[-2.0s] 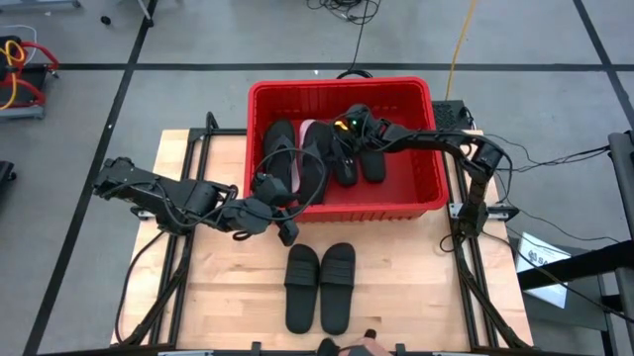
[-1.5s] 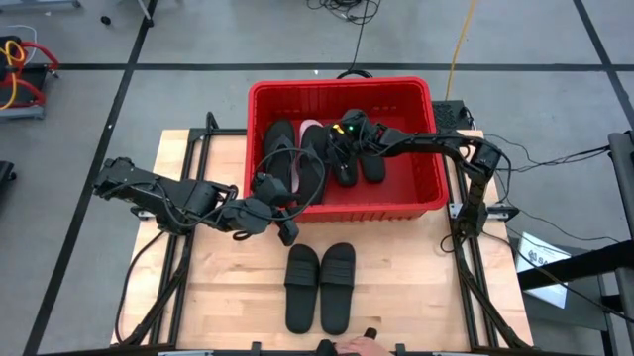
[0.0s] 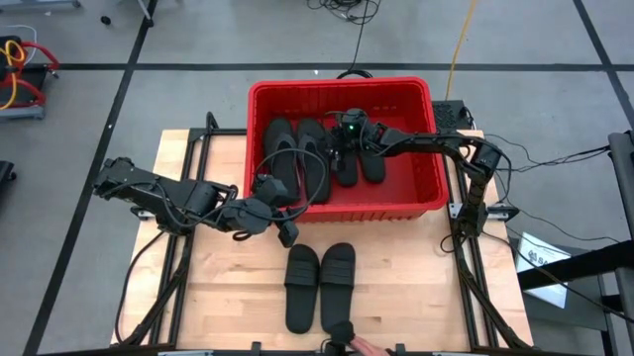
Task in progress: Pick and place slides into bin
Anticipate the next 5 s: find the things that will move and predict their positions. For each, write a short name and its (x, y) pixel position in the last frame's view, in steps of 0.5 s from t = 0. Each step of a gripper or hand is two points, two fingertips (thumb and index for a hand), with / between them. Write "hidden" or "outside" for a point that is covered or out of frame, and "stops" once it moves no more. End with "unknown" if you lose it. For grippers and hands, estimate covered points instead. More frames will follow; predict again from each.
large black slide: (301, 288) (301, 288) (301, 288) (301, 288) (301, 288) (301, 287) (300, 286) (299, 286) (297, 285) (300, 272) (306, 241)
robot's left gripper: (302, 198)/(307, 207) (302, 199)/(307, 208) (301, 211)/(305, 221) (296, 250)/(299, 261) (293, 282)/(294, 293) (294, 279)/(294, 289) (292, 272)/(293, 282) (295, 269)/(296, 279) (295, 267)/(296, 268) (290, 265)/(290, 265) (300, 217)/(300, 217)
robot's right gripper: (319, 147)/(319, 139) (322, 141)/(324, 133) (356, 151)/(356, 147) (403, 192)/(403, 191) (408, 206)/(408, 206) stops

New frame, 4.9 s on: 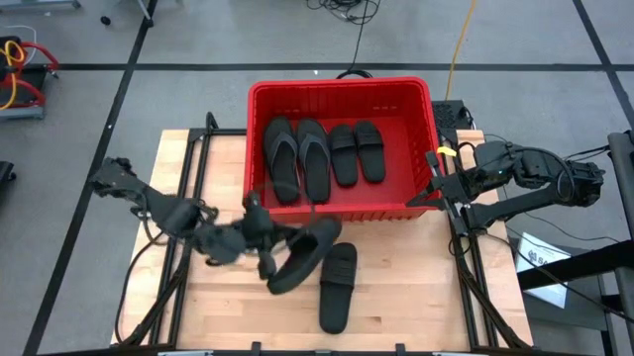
large black slide: (304, 254) (312, 189) (310, 133) (309, 112) (345, 121) (372, 136) (372, 141) (372, 146) (371, 149) (369, 152) (366, 157)
robot's left gripper: (297, 233)/(297, 233) (303, 162)/(303, 162) (291, 113)/(291, 113) (293, 96)/(293, 96) (332, 107)/(332, 107) (360, 121)/(360, 121) (363, 137)/(363, 137) (360, 136)/(360, 136) (360, 137)/(361, 138) (356, 139)/(360, 143) (360, 146)/(364, 152)
robot's right gripper: (408, 206)/(408, 206) (405, 173)/(405, 173) (400, 129)/(400, 129) (398, 110)/(398, 110) (401, 112)/(401, 112) (404, 113)/(404, 113) stops

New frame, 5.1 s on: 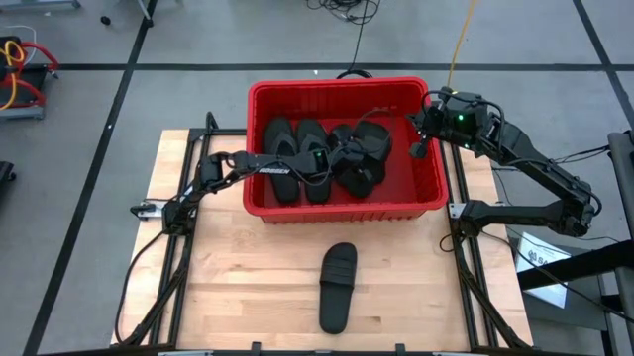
large black slide: (366, 158) (364, 150) (363, 143) (363, 143) (363, 150) stops
robot's left gripper: (361, 146)/(365, 152) (362, 144)/(362, 144) (351, 128)/(351, 128) (351, 131)/(351, 131) (354, 137)/(357, 139) (357, 138)/(363, 142) (357, 131)/(363, 136) (346, 114)/(352, 120) (320, 94)/(327, 100) stops
robot's right gripper: (406, 116)/(406, 116) (406, 116)/(406, 116) (405, 116)/(405, 116) (405, 116)/(405, 116) (405, 115)/(405, 115) (406, 119)/(406, 119) (407, 120)/(407, 120) (397, 124)/(397, 124) (378, 133)/(378, 133) (375, 136)/(375, 135) (374, 136)/(379, 130)

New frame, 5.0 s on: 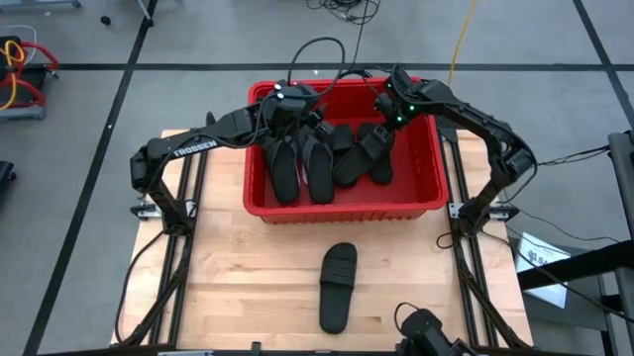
large black slide: (364, 154) (364, 154) (362, 158) (359, 157) (368, 152) (393, 146) (402, 155) (402, 161) (388, 159) (377, 157) (377, 155)
robot's right gripper: (374, 136)/(379, 130) (374, 139)/(378, 133) (370, 147)/(372, 142) (370, 146)/(371, 145) (379, 134)/(379, 133) (402, 145)/(402, 145) (414, 155)/(414, 155) (409, 164)/(409, 164) (395, 150)/(395, 150) (377, 137)/(377, 137) (379, 134)/(379, 134)

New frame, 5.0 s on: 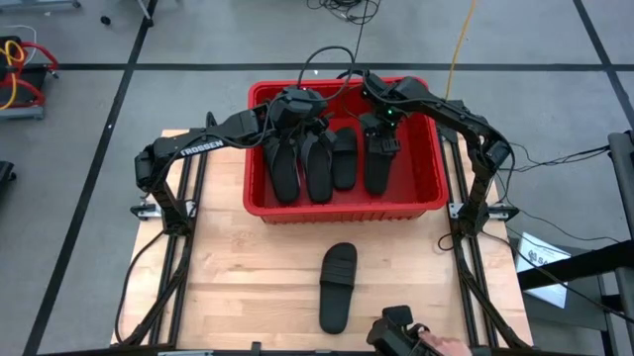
human hand: (426, 349)/(419, 333) (426, 344)/(420, 322) (434, 354)/(436, 345) outside outside outside outside outside outside outside outside
robot's left gripper: (327, 105)/(332, 112) (327, 105)/(332, 112) (326, 104)/(331, 112) (327, 145)/(330, 154) (321, 200)/(324, 210) (317, 249)/(318, 259) (330, 283)/(329, 293) (329, 280)/(328, 289) (327, 273)/(326, 281) (329, 268)/(329, 270) (332, 273)/(332, 274)
robot's right gripper: (379, 134)/(379, 134) (380, 126)/(380, 124) (381, 119)/(381, 114) (394, 127)/(394, 127) (414, 152)/(414, 152) (412, 183)/(412, 183) stops

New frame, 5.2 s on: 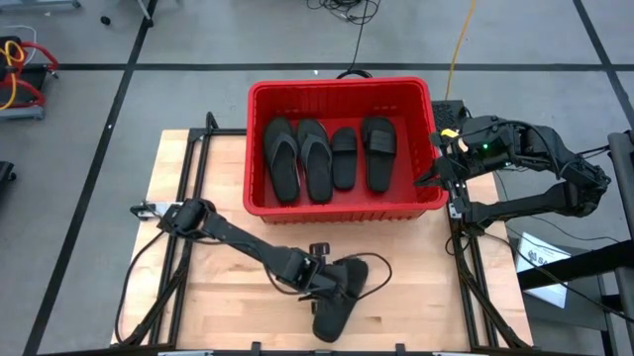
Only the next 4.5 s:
large black slide: (340, 299) (347, 295) (350, 235) (349, 161) (351, 139) (350, 149) stops
robot's left gripper: (333, 280)/(333, 280) (341, 269)/(341, 269) (346, 236)/(346, 236) (331, 142)/(331, 142) (341, 122)/(341, 122) (341, 132)/(341, 132) (338, 135)/(338, 135) (339, 140)/(339, 140) (339, 143)/(341, 146) (339, 148)/(342, 154)

